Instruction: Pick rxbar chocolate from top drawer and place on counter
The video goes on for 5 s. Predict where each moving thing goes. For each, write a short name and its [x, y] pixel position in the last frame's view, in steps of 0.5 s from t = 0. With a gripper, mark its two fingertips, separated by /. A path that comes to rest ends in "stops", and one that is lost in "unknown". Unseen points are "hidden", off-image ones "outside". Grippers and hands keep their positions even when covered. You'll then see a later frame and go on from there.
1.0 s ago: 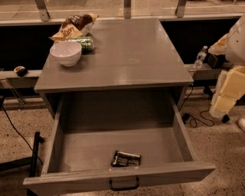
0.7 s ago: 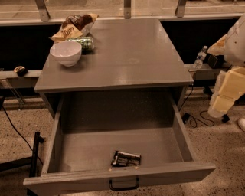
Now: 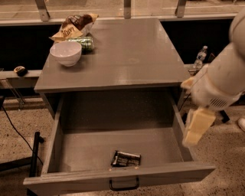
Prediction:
black rxbar chocolate bar: [126, 159] [126, 159] [126, 159] [126, 159] [126, 159] [126, 159] [127, 155] [128, 149] [129, 142] [130, 110] [125, 74]
robot gripper with yellow fingers: [188, 144]/[182, 85] [174, 150]/[167, 94] [151, 151]/[143, 100] [133, 154]/[130, 121] [125, 157]/[124, 134] [128, 164]/[128, 146] [129, 162]/[129, 145] [130, 155]/[128, 139] [130, 148]/[127, 134] [131, 115]/[127, 102] [125, 79]/[123, 67]

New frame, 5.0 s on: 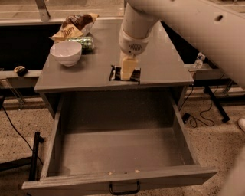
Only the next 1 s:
black rxbar chocolate bar: [125, 74] [123, 62] [113, 65]
robot gripper with yellow fingers: [125, 79]/[123, 67] [121, 66]/[123, 56] [111, 68]/[114, 59]

